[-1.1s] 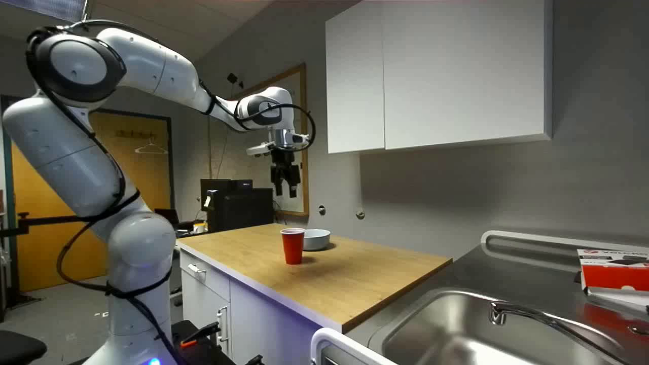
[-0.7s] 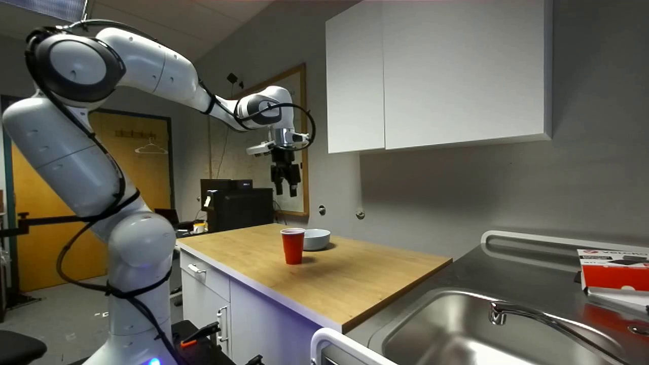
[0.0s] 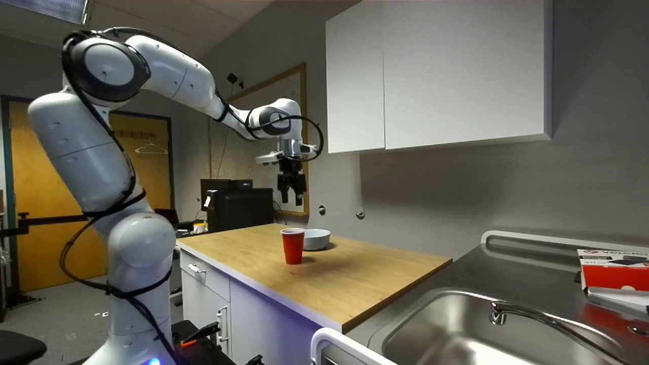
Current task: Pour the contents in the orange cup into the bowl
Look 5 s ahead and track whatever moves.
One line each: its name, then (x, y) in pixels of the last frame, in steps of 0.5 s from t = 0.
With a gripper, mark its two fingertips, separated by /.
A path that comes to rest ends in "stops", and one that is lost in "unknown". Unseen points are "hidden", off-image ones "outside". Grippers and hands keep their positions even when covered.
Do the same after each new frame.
orange plastic cup: (293, 246) (293, 246) (293, 246) (299, 246) (303, 242) (306, 233) (309, 224) (311, 221) (311, 217) (314, 216) (322, 214)
gripper: (299, 204)/(286, 202) (307, 221)/(295, 219) (311, 238)/(300, 236) (310, 243)/(306, 242) (309, 235)/(309, 235) (309, 217)/(309, 217) (312, 211)/(311, 211) (311, 212)/(311, 212) (308, 205)/(308, 206) (310, 206)/(310, 207) (317, 206)/(318, 206)

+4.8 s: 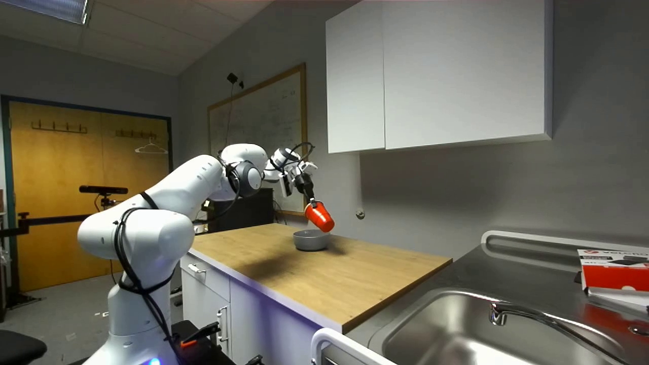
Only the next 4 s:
orange plastic cup: (319, 216) (327, 211) (322, 201) (319, 194) (324, 192) (326, 192) (328, 180) (328, 170) (327, 166)
gripper: (315, 206)/(315, 206) (320, 203)/(321, 203) (315, 193)/(315, 193) (308, 188)/(308, 188) (315, 187)/(316, 188) (316, 187)/(317, 188) (318, 176)/(318, 176) (316, 168)/(317, 168) (316, 164)/(316, 164)

